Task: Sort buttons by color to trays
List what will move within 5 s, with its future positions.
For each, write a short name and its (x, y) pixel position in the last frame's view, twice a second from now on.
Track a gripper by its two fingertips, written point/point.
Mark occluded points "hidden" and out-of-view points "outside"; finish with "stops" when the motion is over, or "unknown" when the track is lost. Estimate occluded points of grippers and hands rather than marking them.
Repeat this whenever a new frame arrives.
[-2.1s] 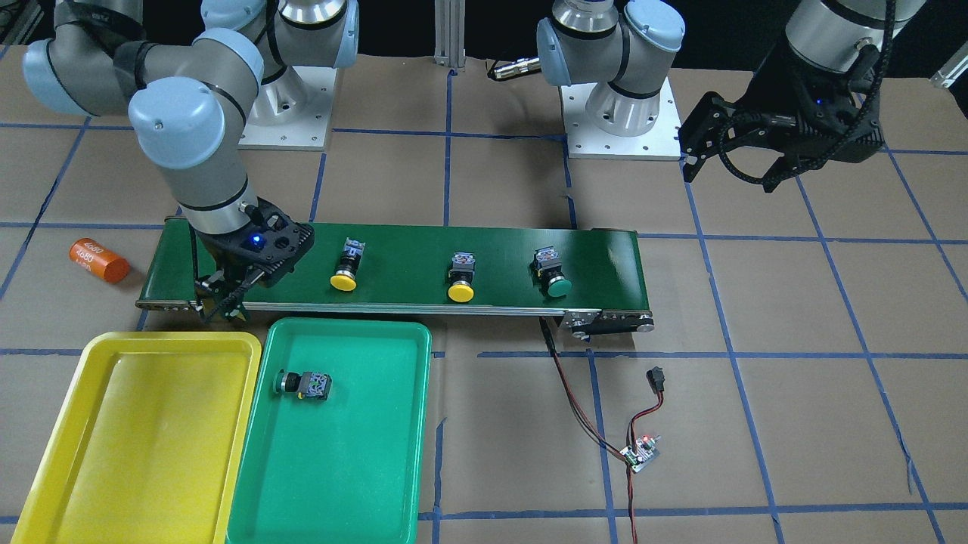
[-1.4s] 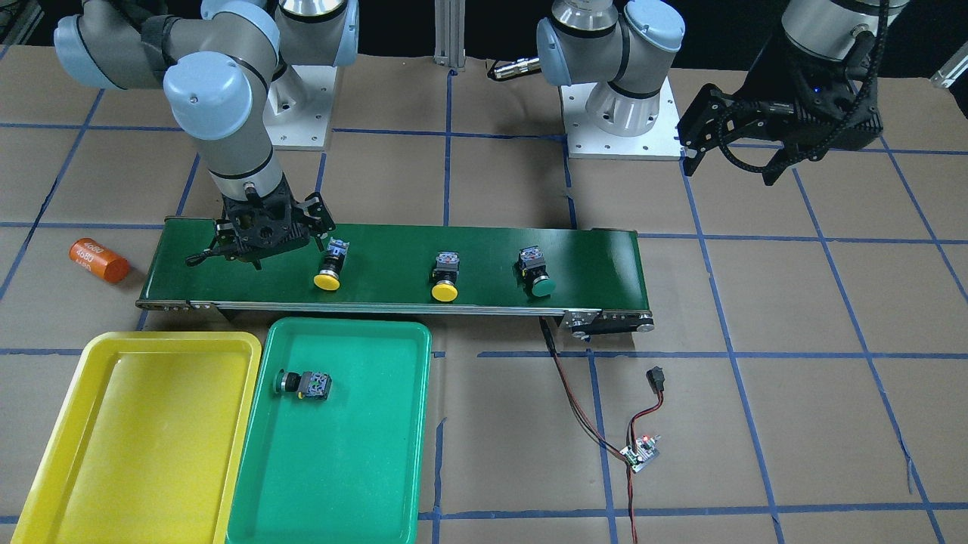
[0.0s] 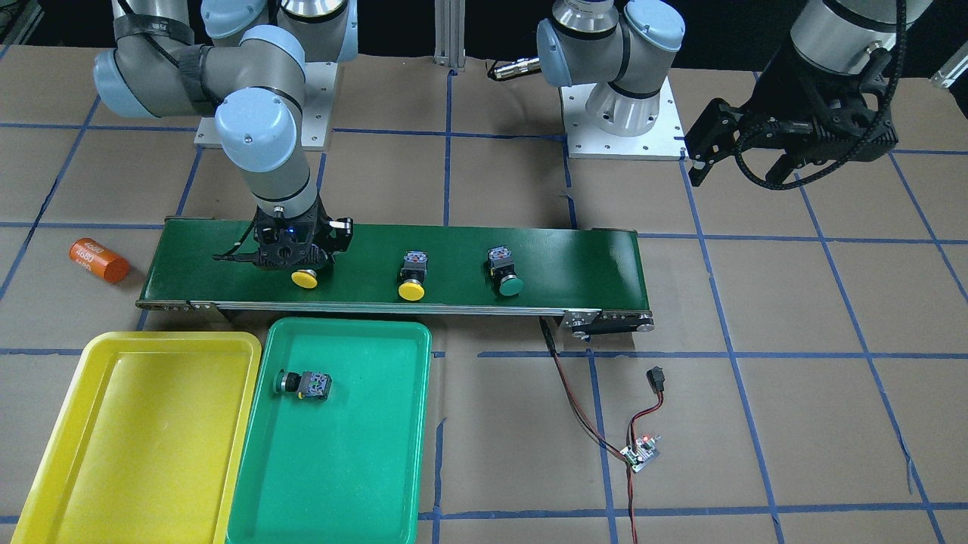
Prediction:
yellow push button: (309, 264) (277, 296) (233, 336) (166, 393) (137, 411) (124, 414) stops
yellow push button: (411, 275) (400, 275) (389, 275) (377, 275) (366, 274) (356, 274) (345, 274) (334, 274) (323, 274) (315, 276) (267, 320)
green push button: (504, 270) (493, 270) (482, 270) (471, 270) (460, 270) (450, 269) (440, 269) (429, 269) (417, 269) (407, 269) (396, 268)
robot's left gripper: (766, 185)/(696, 182) (766, 187)/(697, 184) (765, 191)/(697, 189) (766, 191)/(697, 190) (765, 190)/(697, 188) (764, 188)/(696, 187) (762, 186)/(695, 185) (766, 187)/(698, 186) (757, 188)/(688, 186) (713, 155)/(640, 146) (705, 153)/(632, 142)
robot's right gripper: (336, 258)/(301, 259) (312, 276)/(292, 276) (251, 334)/(229, 335) (172, 380)/(148, 382) (177, 384)/(112, 393) (218, 335)/(152, 342) (296, 272)/(235, 273) (340, 252)/(284, 252) (345, 259)/(292, 259) (338, 268)/(305, 268) (310, 293)/(283, 294)

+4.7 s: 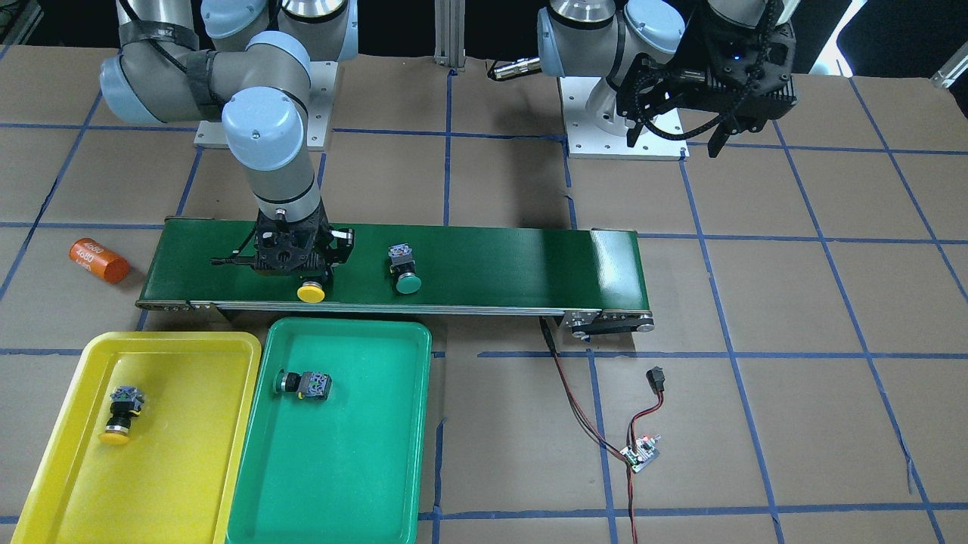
yellow push button: (313, 277) (245, 340) (183, 400) (180, 409) (178, 417) stops
green push button: (404, 269) (393, 268) (382, 267) (372, 267) (361, 267) (350, 267) (339, 267) (329, 267) (327, 270) (331, 317) (335, 377)
robot's left gripper: (708, 152)/(634, 143) (705, 152)/(631, 142) (713, 151)/(639, 142) (735, 154)/(661, 148) stops
robot's right gripper: (330, 272)/(306, 272) (288, 315)/(260, 316) (201, 382)/(173, 386) (194, 394)/(143, 404) (224, 353)/(159, 368) (288, 284)/(228, 292) (342, 261)/(287, 265) (354, 258)/(304, 262) (341, 262)/(316, 264) (341, 314)/(314, 316) (355, 365)/(322, 369)

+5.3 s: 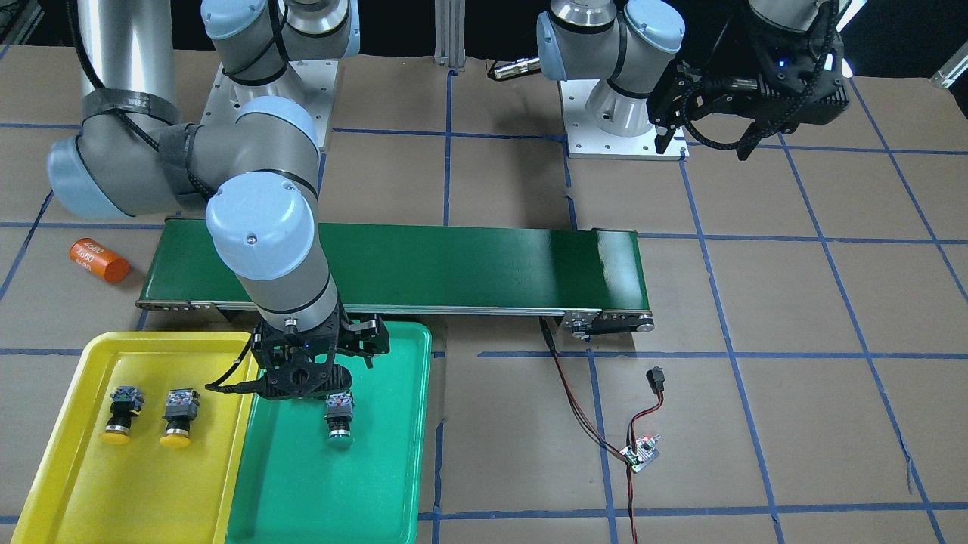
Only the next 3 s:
robot's right gripper: (367, 361)/(302, 369) (346, 295)/(271, 302) (323, 185)/(239, 190) (323, 153)/(239, 159) (323, 151)/(240, 152) stops

